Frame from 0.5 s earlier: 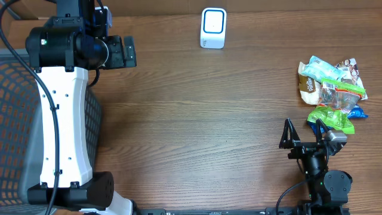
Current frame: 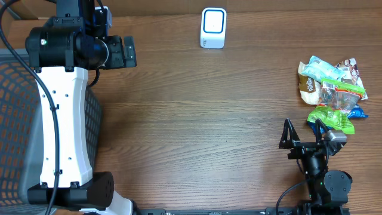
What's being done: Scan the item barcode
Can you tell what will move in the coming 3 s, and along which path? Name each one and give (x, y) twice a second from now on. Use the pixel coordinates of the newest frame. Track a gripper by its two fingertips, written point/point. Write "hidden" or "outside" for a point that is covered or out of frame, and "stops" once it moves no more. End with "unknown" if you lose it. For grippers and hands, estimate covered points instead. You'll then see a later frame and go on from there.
robot's left gripper: (97, 59)/(133, 55) (97, 59)/(133, 55) (76, 61)/(116, 55) (87, 104)/(123, 100) (96, 124)/(130, 122) (102, 126)/(136, 126) (103, 126)/(136, 126)

